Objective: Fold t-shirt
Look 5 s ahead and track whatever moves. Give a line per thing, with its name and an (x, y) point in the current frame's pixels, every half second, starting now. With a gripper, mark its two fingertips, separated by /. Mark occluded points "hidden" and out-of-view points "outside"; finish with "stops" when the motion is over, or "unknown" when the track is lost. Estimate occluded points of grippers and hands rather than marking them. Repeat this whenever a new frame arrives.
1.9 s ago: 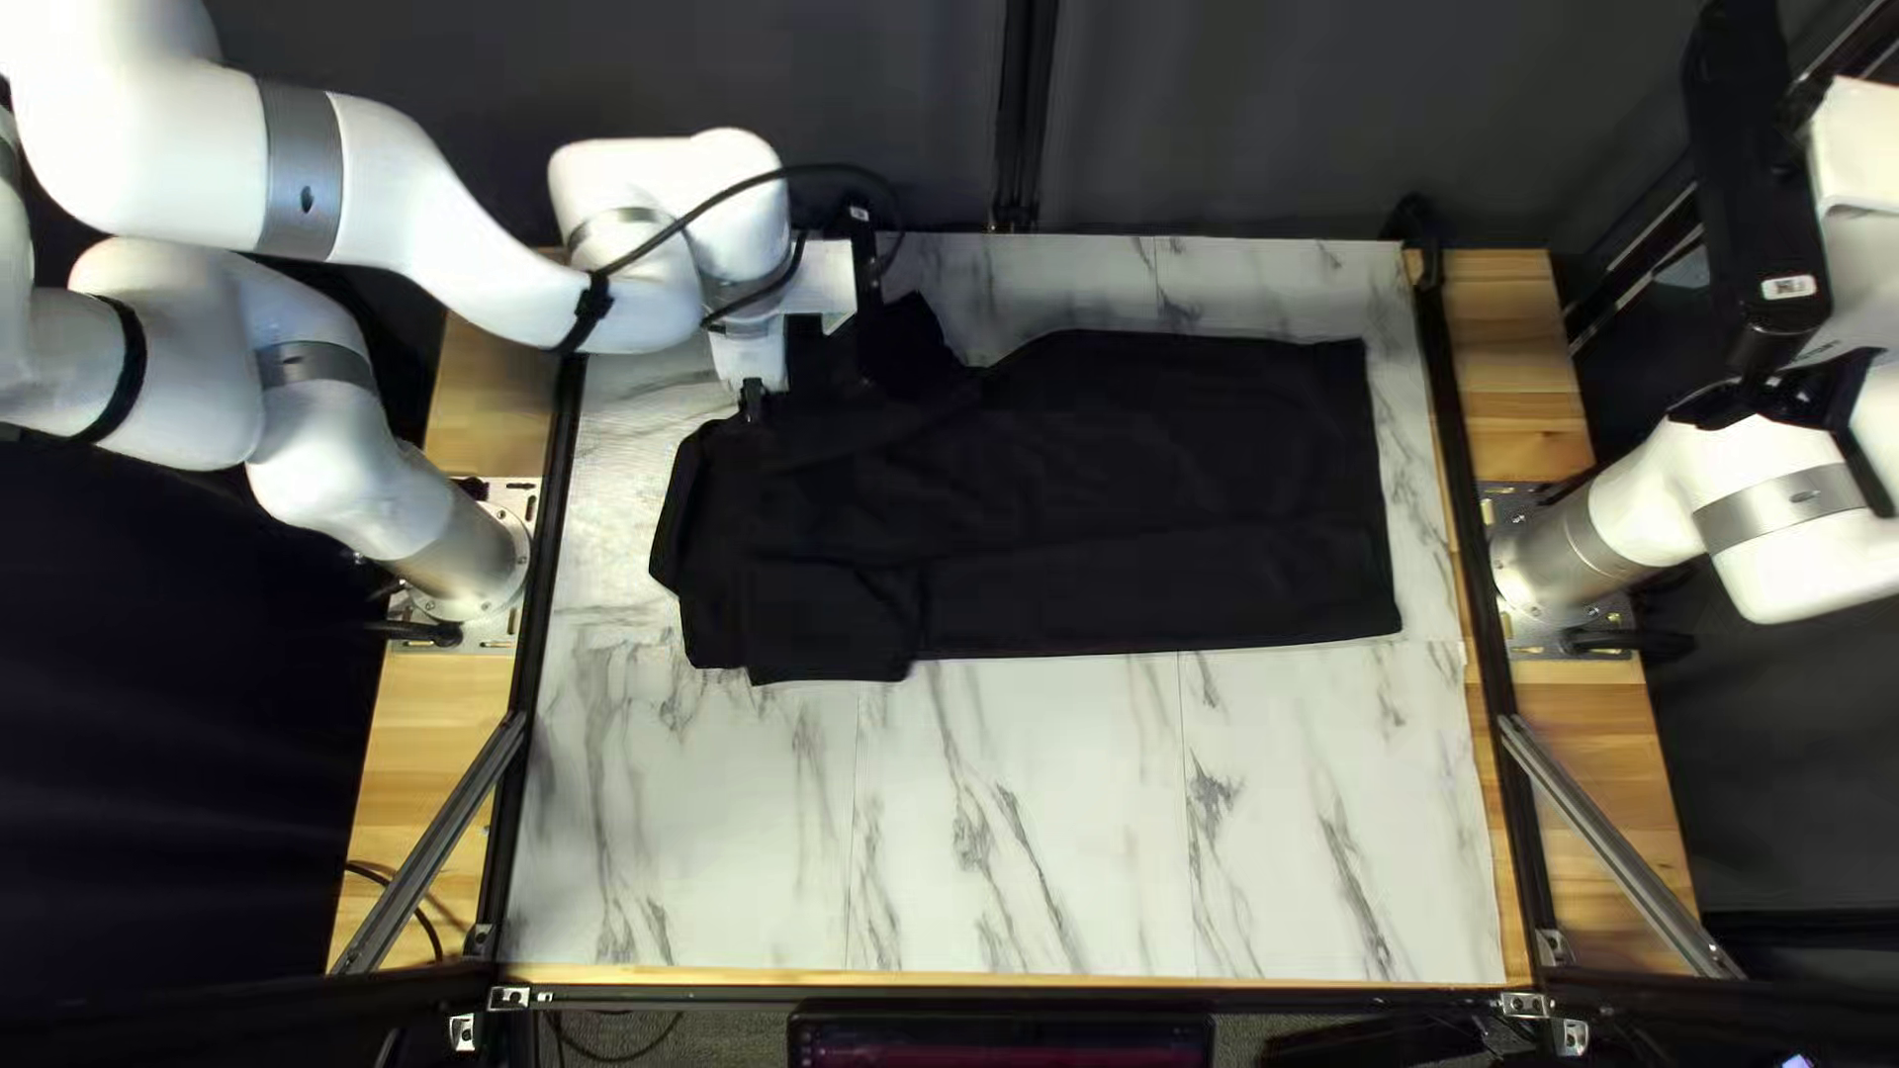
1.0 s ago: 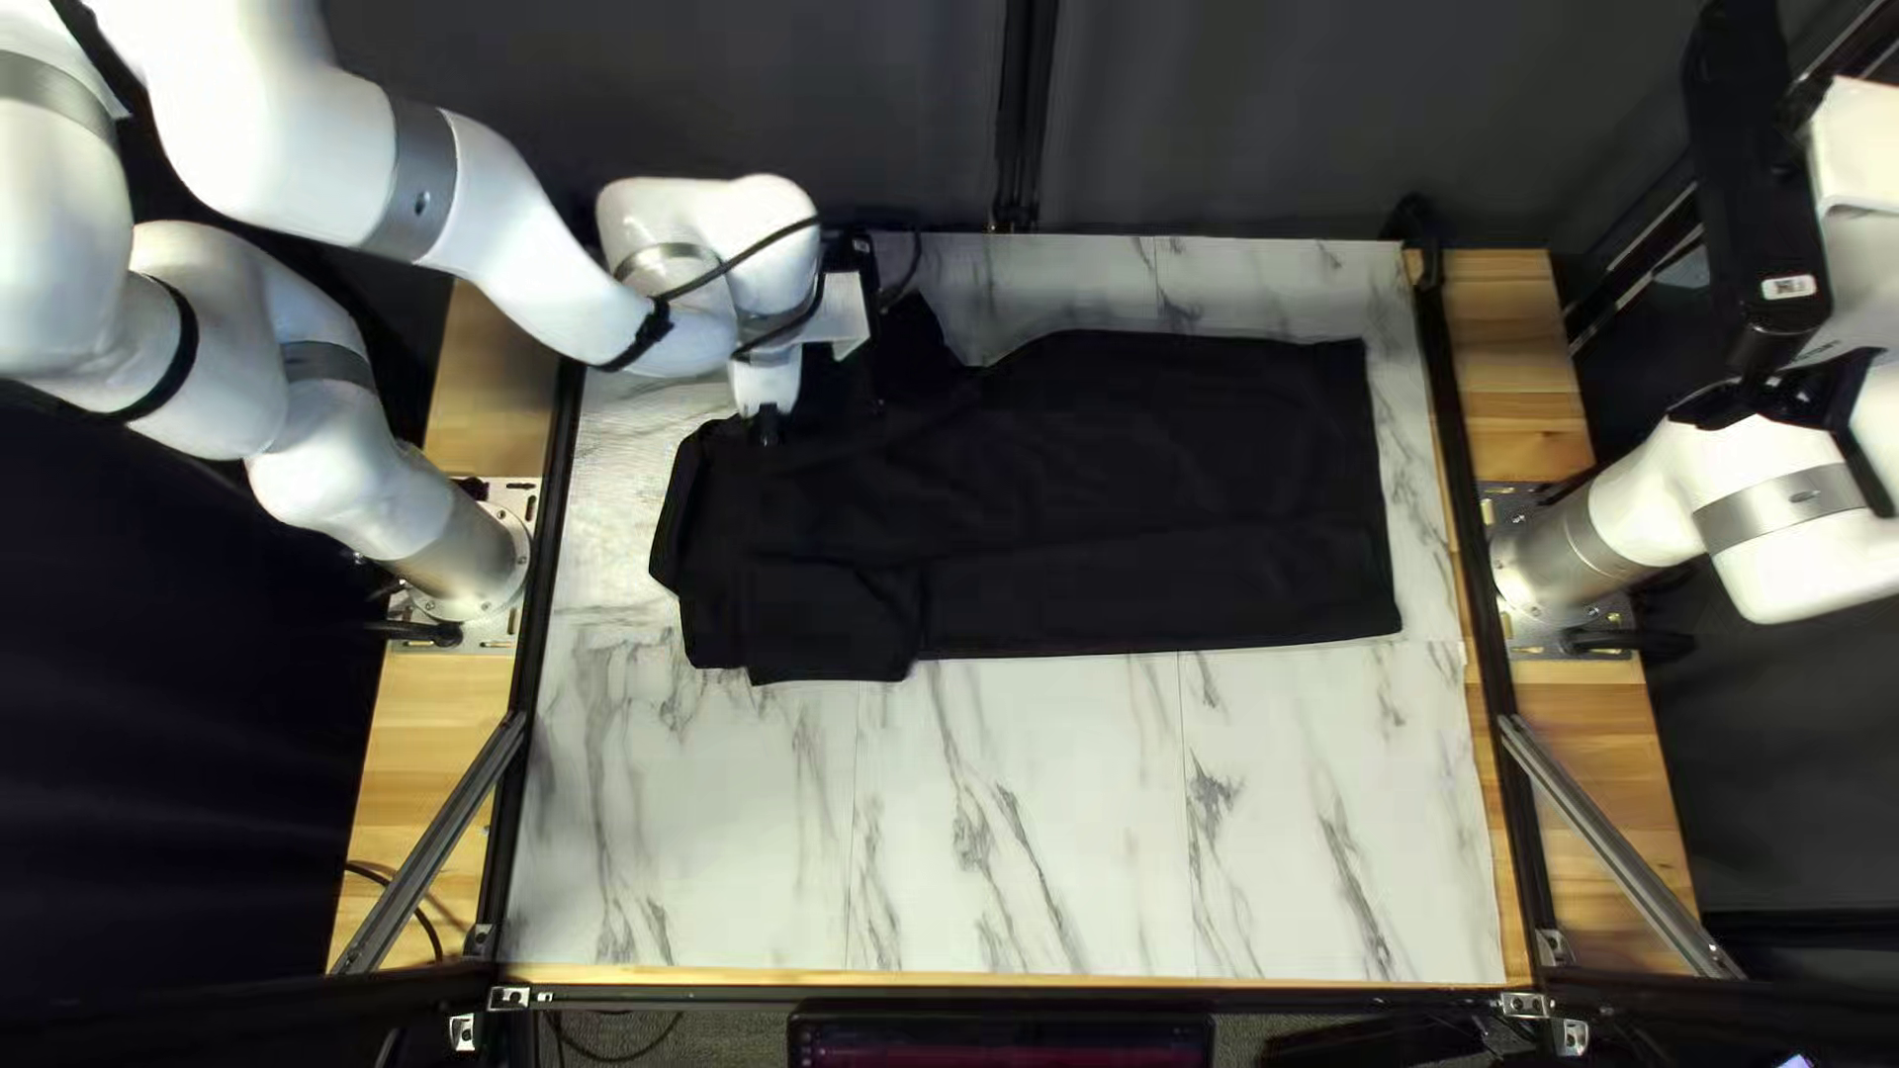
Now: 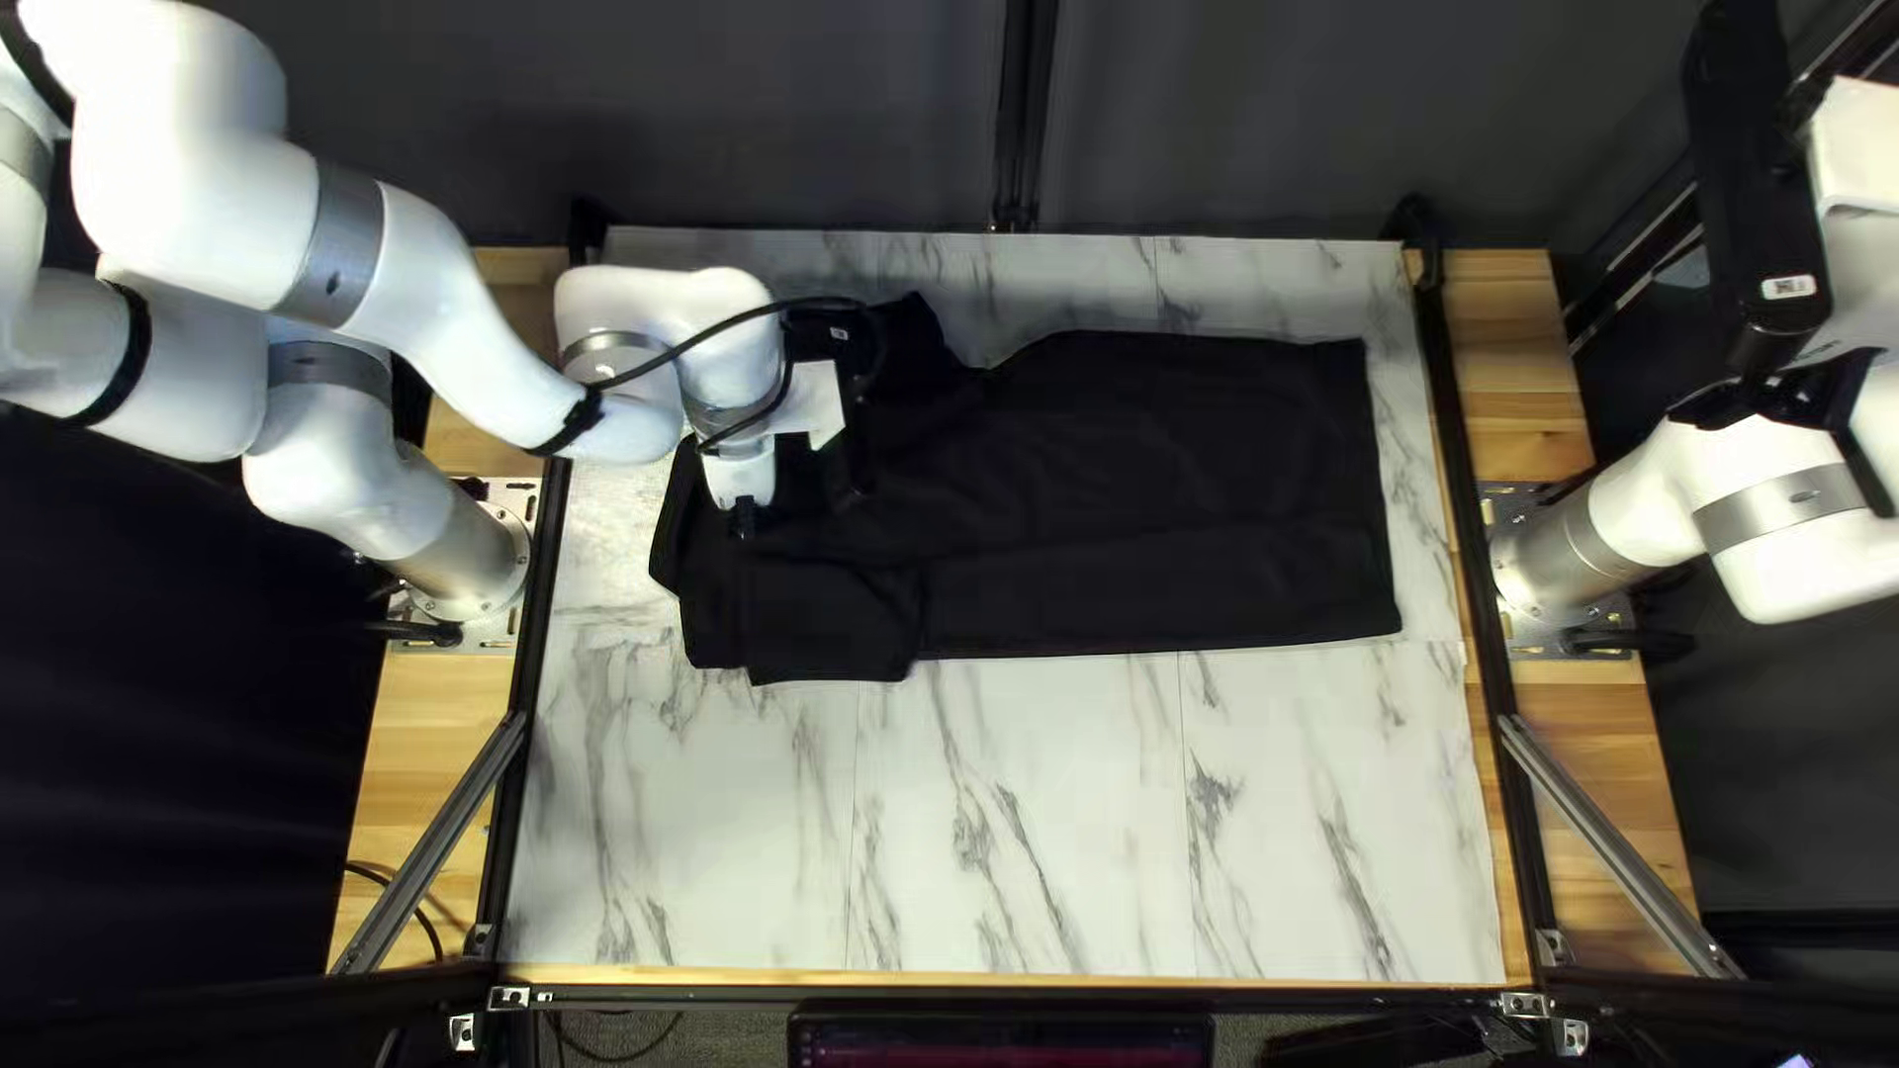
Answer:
left gripper: (745, 537)/(745, 492) (761, 495)/(758, 454) (777, 452)/(771, 416) (786, 448)/(777, 412) (796, 443)/(787, 410) (803, 430)/(799, 412) (801, 439)/(801, 430) (790, 497)/(793, 466) (763, 534)/(771, 480) (731, 540)/(743, 478) (730, 540)/(742, 478)
right gripper: (1668, 418)/(1668, 409) (1668, 418)/(1668, 409) (1668, 418)/(1668, 409) (1668, 418)/(1668, 409) (1668, 418)/(1668, 409) (1668, 418)/(1668, 409) (1668, 418)/(1668, 409) (1668, 418)/(1668, 409) (1622, 397)/(1618, 388) (1540, 358)/(1529, 349) (1392, 348)/(1377, 339)

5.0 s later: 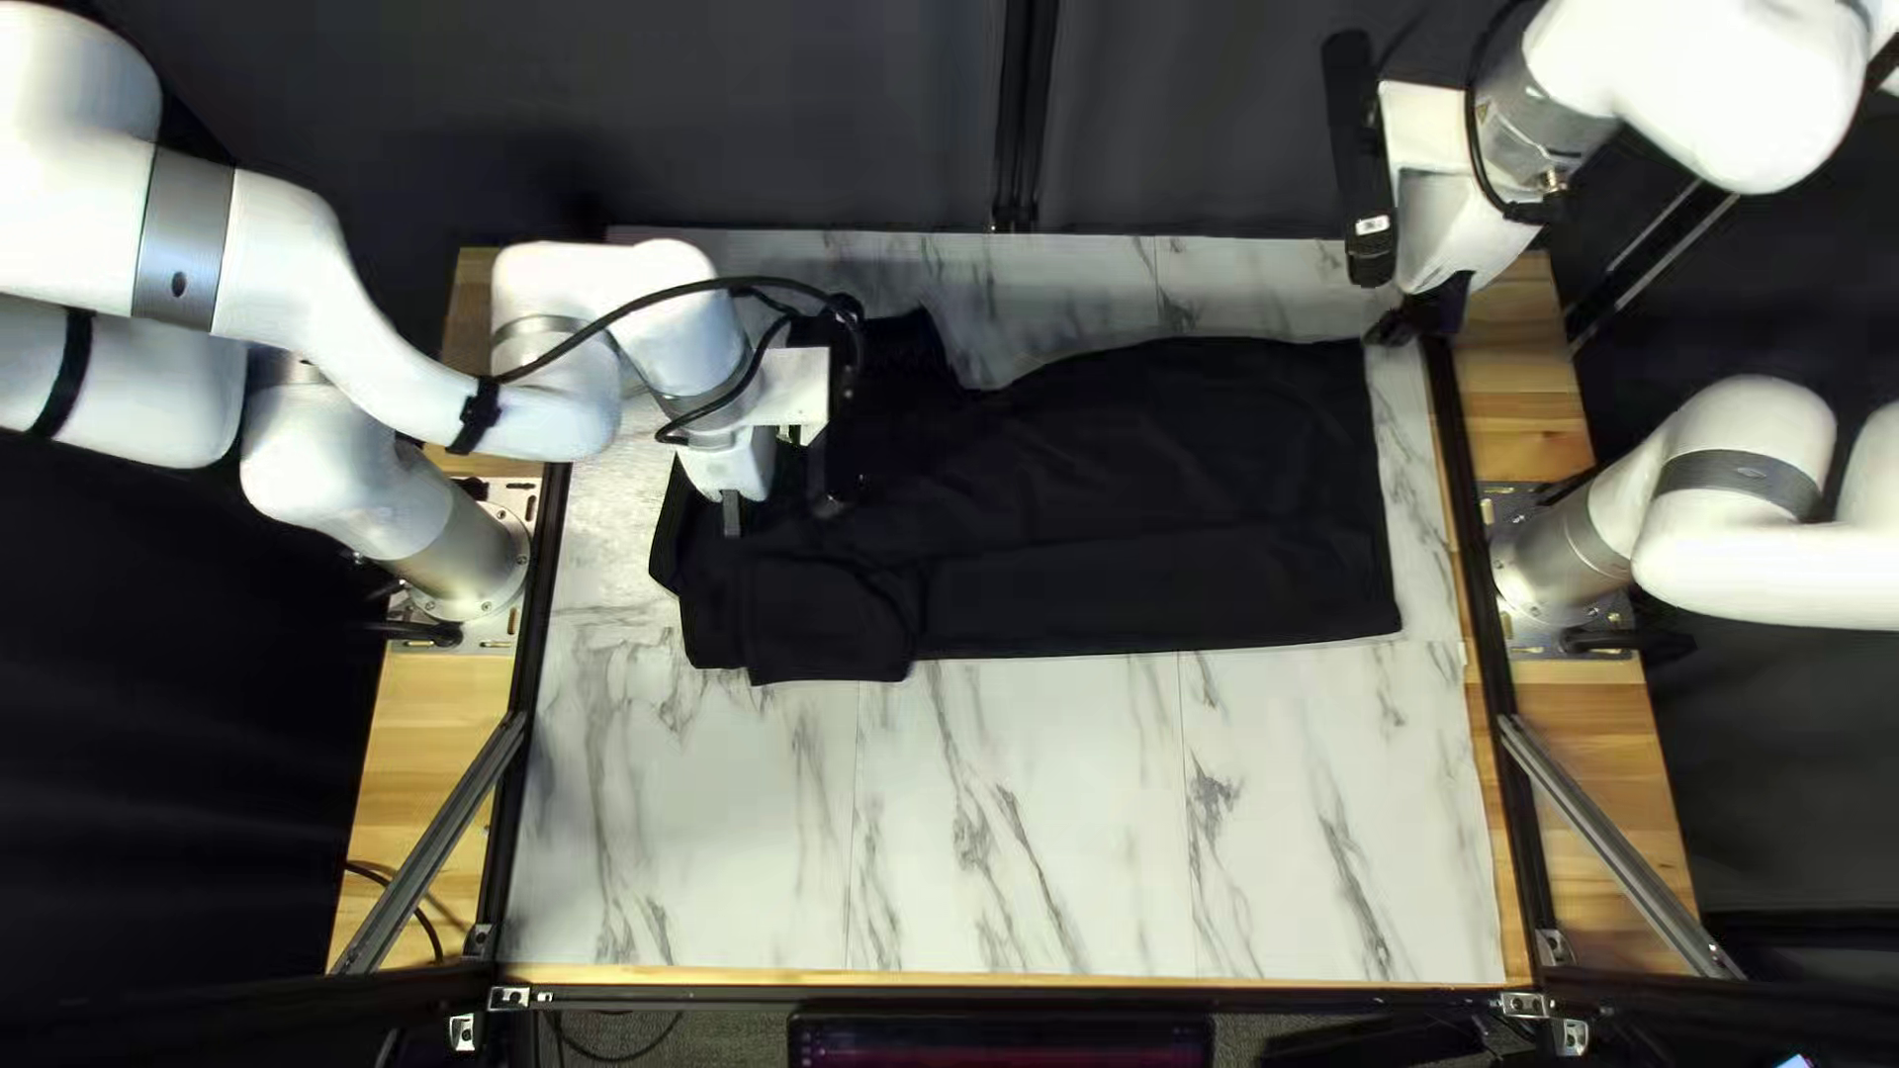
right gripper: (1380, 347)/(1365, 338) (1341, 368)/(1329, 347) (1335, 376)/(1323, 348) (1329, 384)/(1317, 349) (1325, 390)/(1314, 351) (1323, 392)/(1313, 352) (1321, 394)/(1312, 353) (1326, 392)/(1319, 363) (1332, 390)/(1328, 374) stops

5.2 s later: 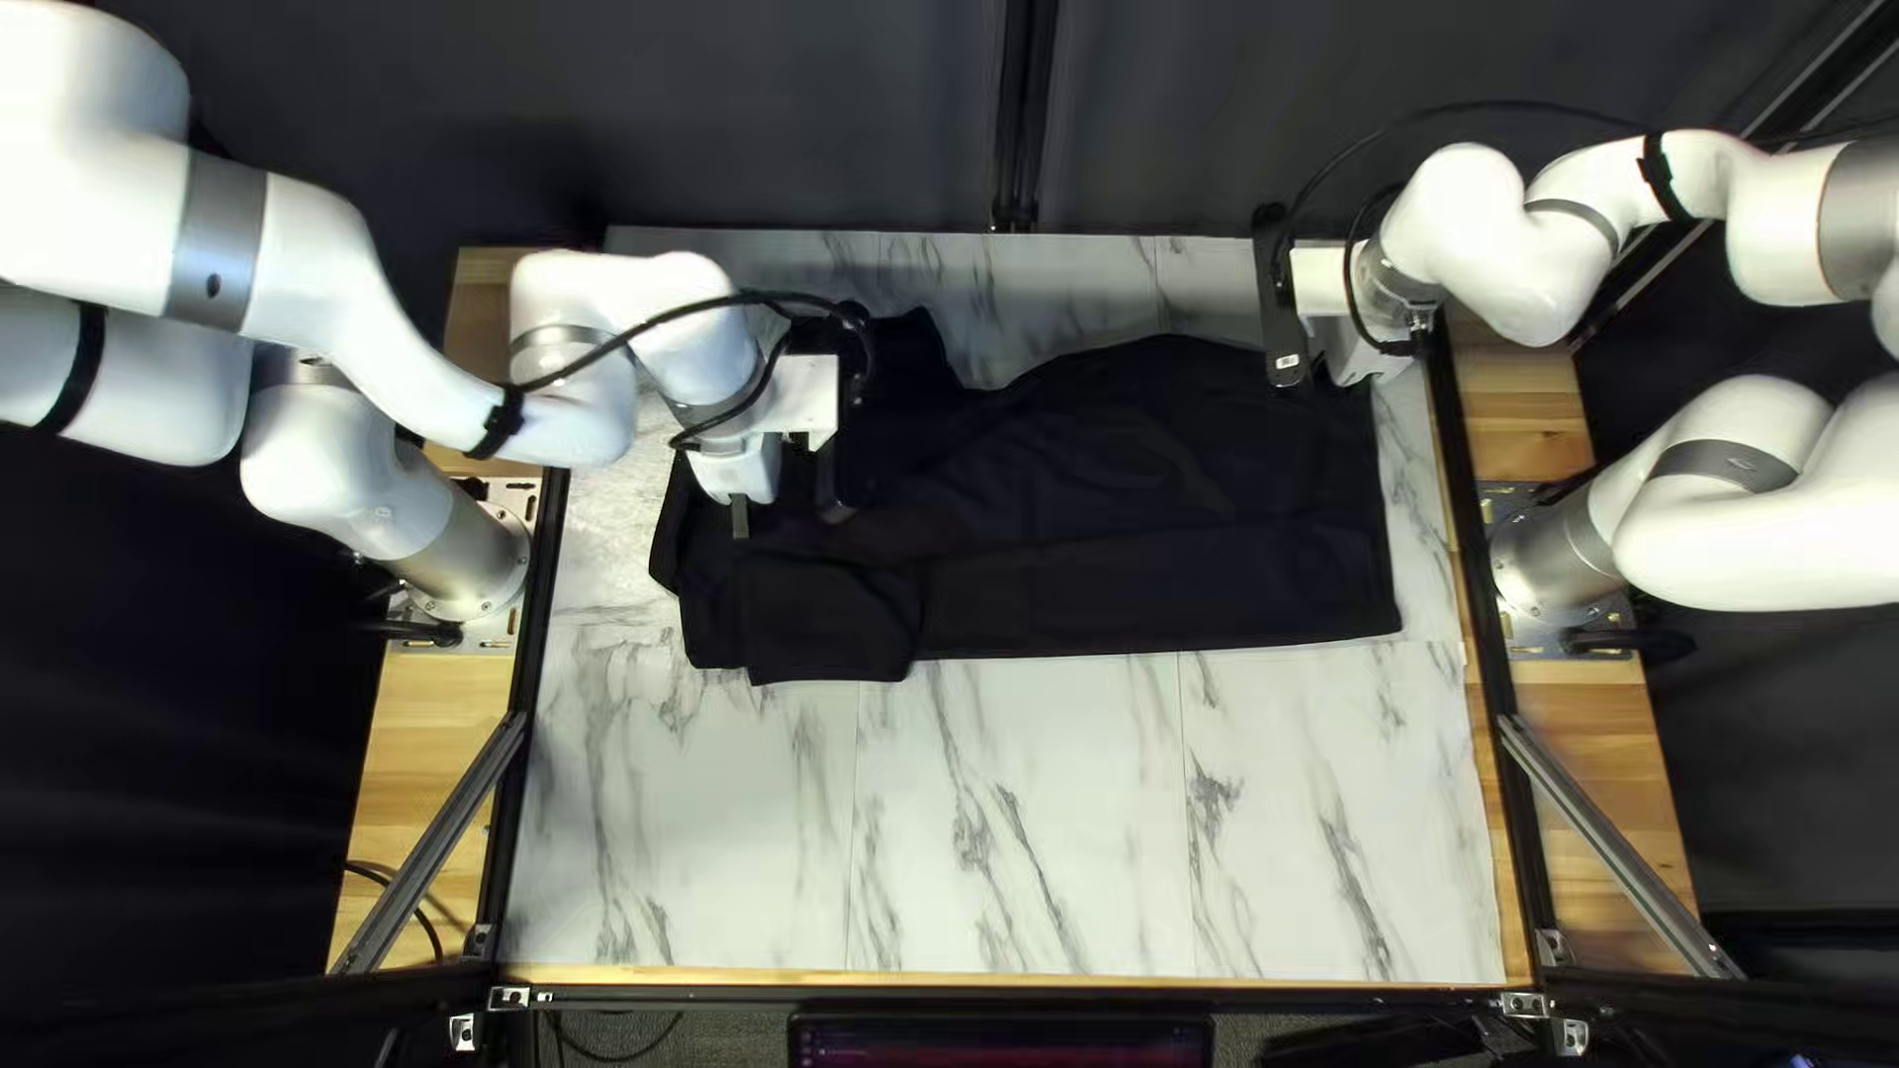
black t-shirt: (1036, 507) (1036, 507) (1036, 510) (1033, 513) (1030, 519) (1018, 531) stops
left gripper: (739, 543)/(751, 484) (759, 549)/(768, 492) (769, 507)/(771, 495) (751, 484)/(751, 475) (740, 481)/(740, 472) (705, 469)/(705, 460) (703, 490)/(703, 481) (703, 510)/(703, 501) (701, 522)/(701, 513) (714, 526)/(716, 501) (733, 527)/(737, 482)
right gripper: (1335, 392)/(1332, 383) (1335, 392)/(1332, 383) (1341, 398)/(1338, 389) (1341, 412)/(1338, 403) (1349, 443)/(1346, 434) (1373, 471)/(1370, 462) (1371, 491)/(1368, 482) (1367, 511)/(1364, 502) (1363, 527)/(1360, 518) (1352, 523)/(1346, 502) (1340, 513)/(1328, 475)

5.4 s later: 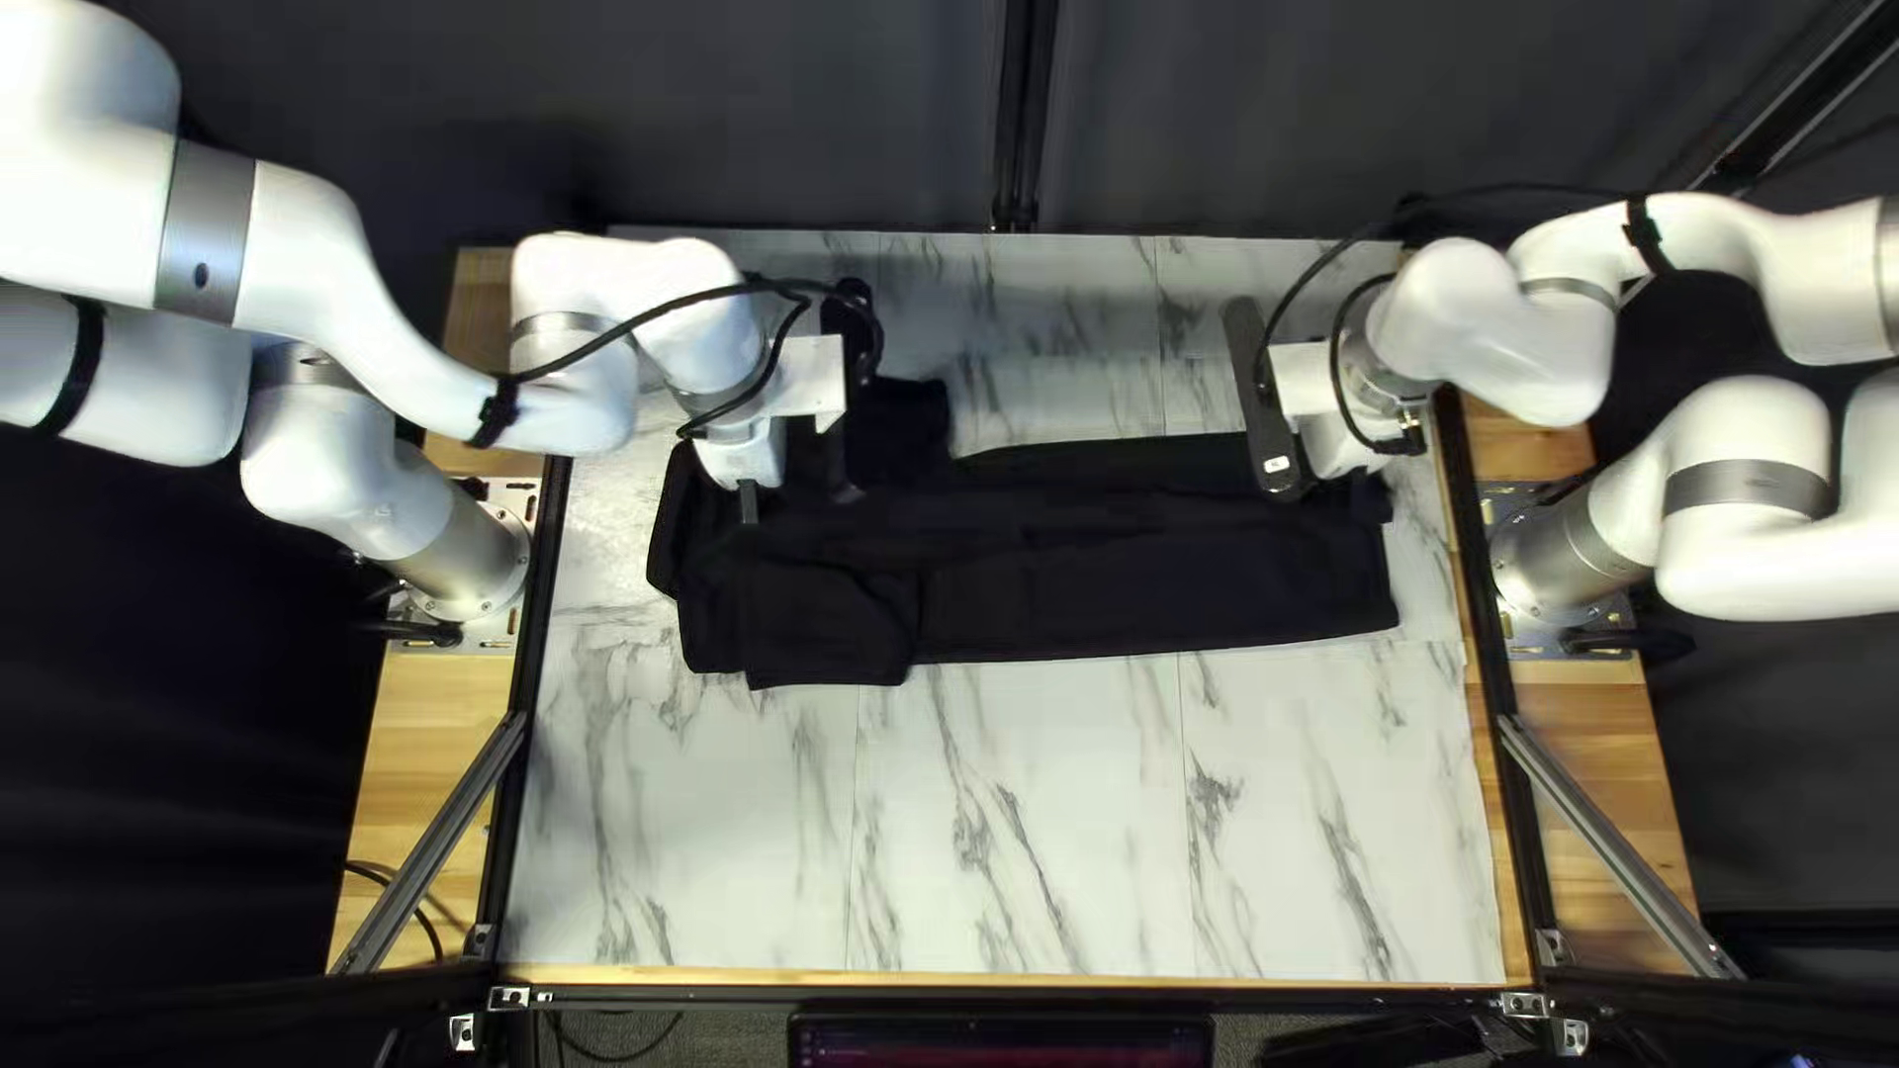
left gripper: (748, 528)/(754, 466) (746, 539)/(746, 479) (745, 558)/(739, 501) (750, 555)/(745, 507) (757, 551)/(749, 507) (759, 541)/(751, 511) (750, 539)/(748, 528) (742, 567)/(741, 557) (734, 595)/(734, 586) stops
right gripper: (1329, 504)/(1314, 454) (1311, 504)/(1295, 452) (1303, 507)/(1285, 457) (1300, 510)/(1282, 460) (1302, 514)/(1284, 464) (1306, 516)/(1288, 466) (1301, 516)/(1283, 466) (1291, 516)/(1272, 466) (1280, 516)/(1260, 466) (1257, 539)/(1234, 490) (1232, 566)/(1206, 518)

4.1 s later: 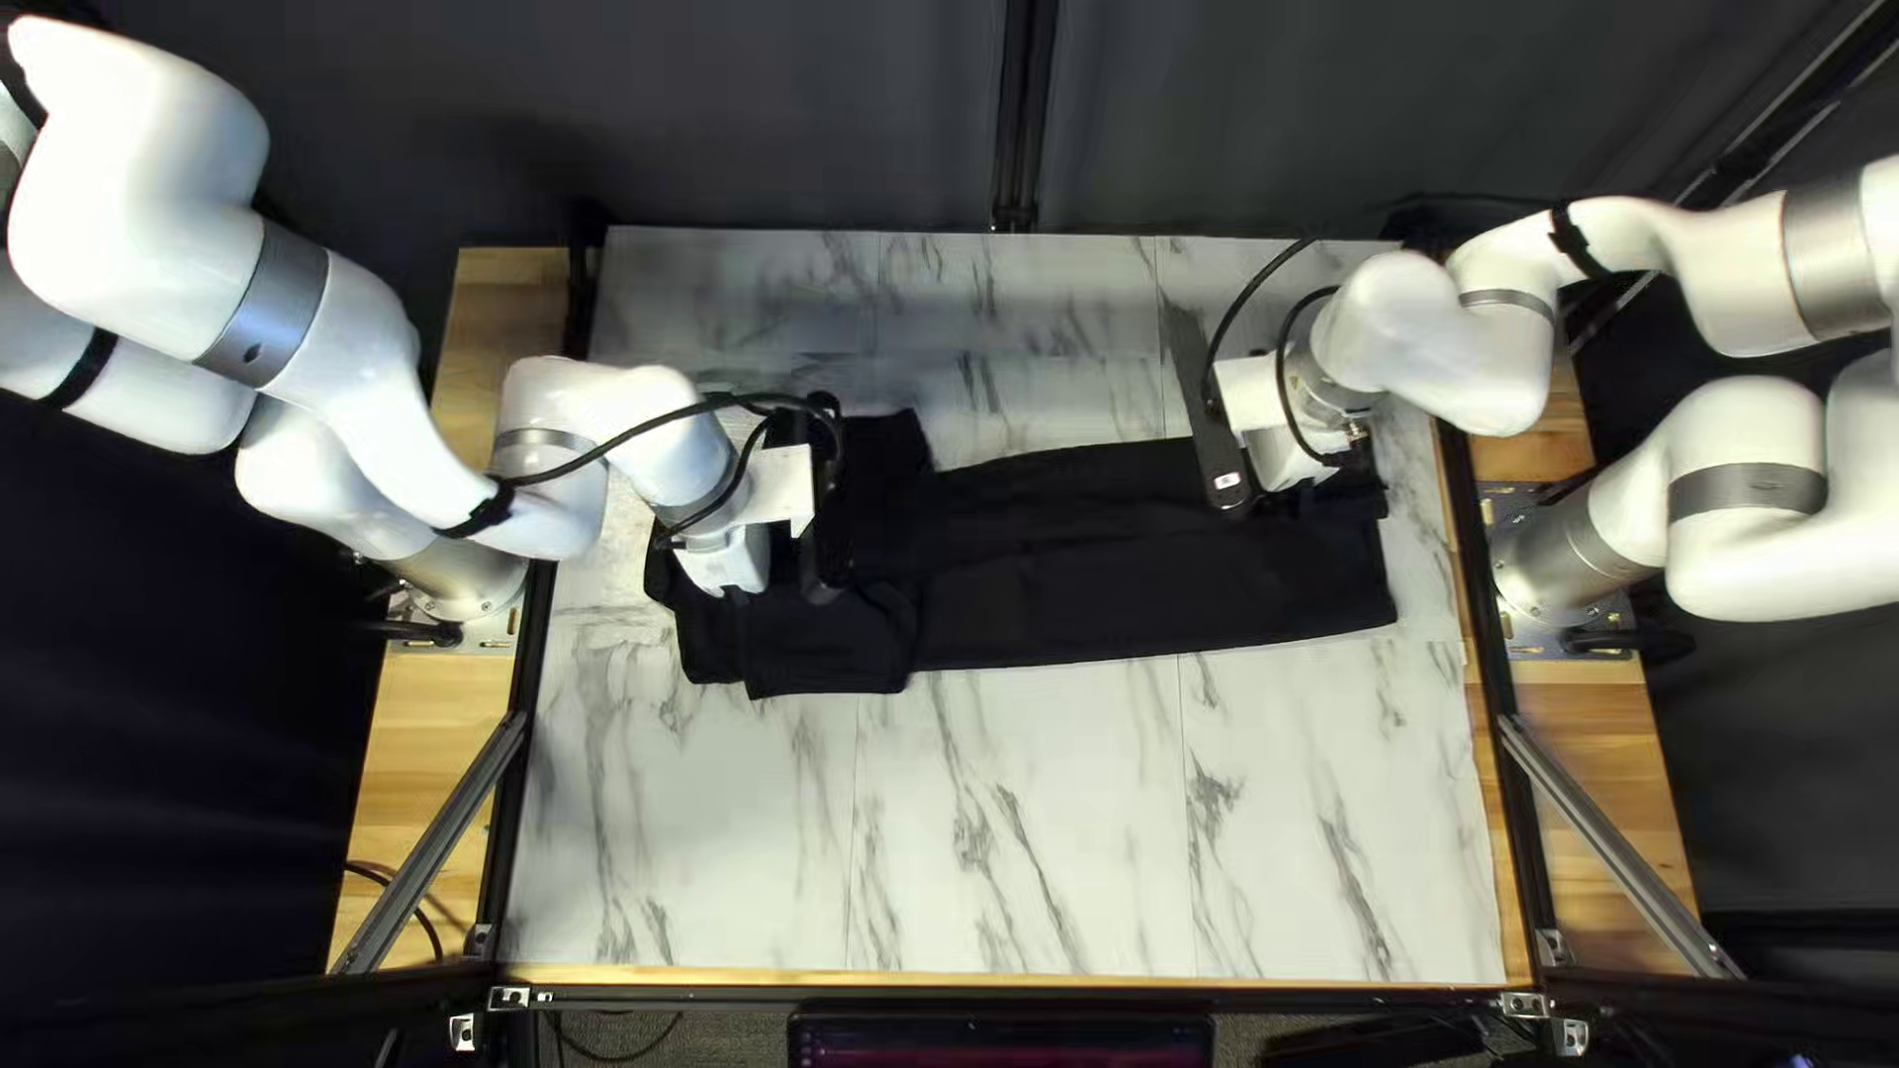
right gripper: (1279, 516)/(1258, 466) (1253, 543)/(1230, 494) (1228, 571)/(1201, 522) (1203, 598)/(1173, 551) (1236, 587)/(1210, 540) (1272, 574)/(1249, 527) (1306, 566)/(1286, 518) (1328, 577)/(1310, 530) (1351, 589)/(1334, 541) (1364, 592)/(1352, 554) (1359, 575)/(1354, 562)

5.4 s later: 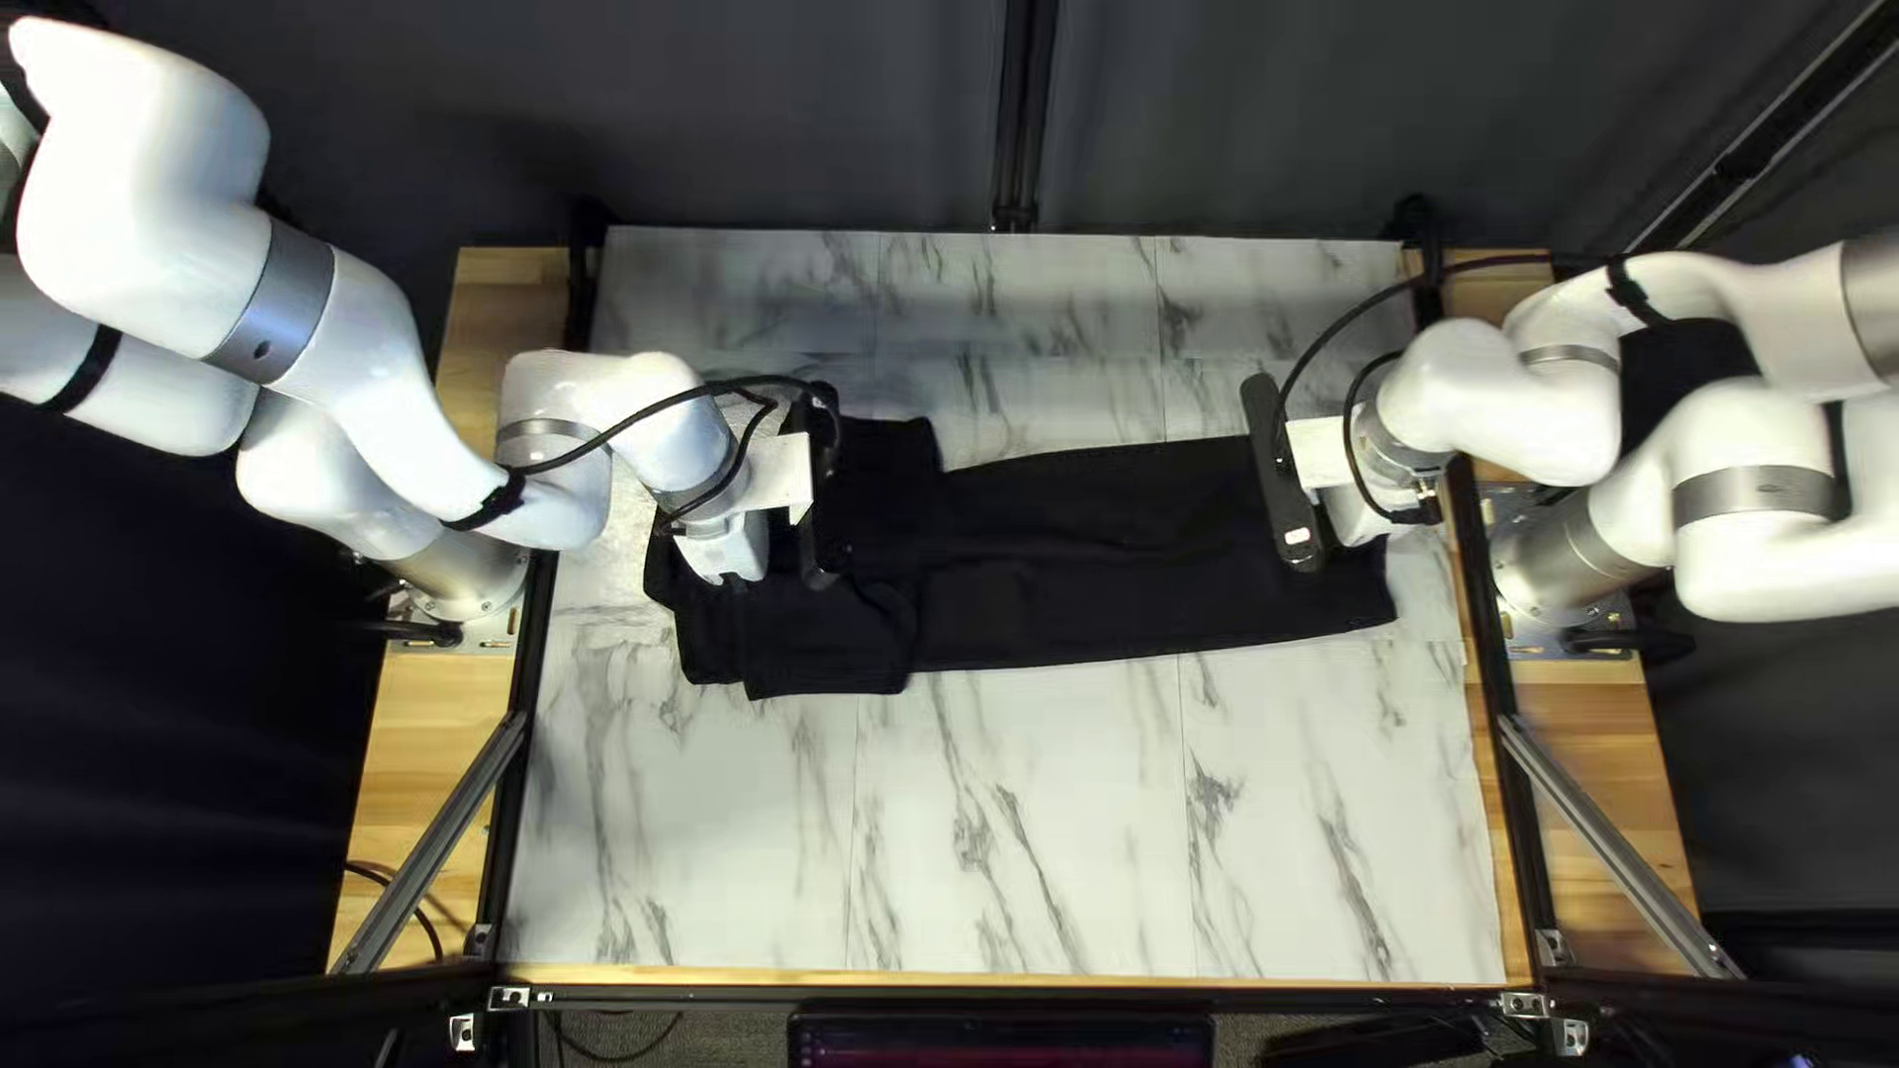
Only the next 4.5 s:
black t-shirt: (1015, 561) (1015, 561) (1015, 555) (1018, 543) (1022, 531) (1027, 519) (1024, 524) (1015, 540) stops
left gripper: (733, 587)/(733, 579) (727, 579)/(727, 570) (719, 535)/(719, 526) (724, 468)/(724, 460) (722, 444)/(722, 436) (719, 422)/(719, 413) (712, 431)/(712, 422) (704, 462)/(704, 454) (712, 484)/(712, 475) (712, 504)/(712, 495)
right gripper: (1344, 546)/(1341, 537) (1347, 543)/(1344, 534) (1361, 494)/(1358, 485) (1379, 427)/(1376, 418) (1380, 395)/(1377, 386) (1380, 364)/(1377, 355) (1374, 388)/(1371, 379) (1365, 452)/(1362, 443) (1360, 480)/(1357, 471) (1345, 492)/(1342, 483)

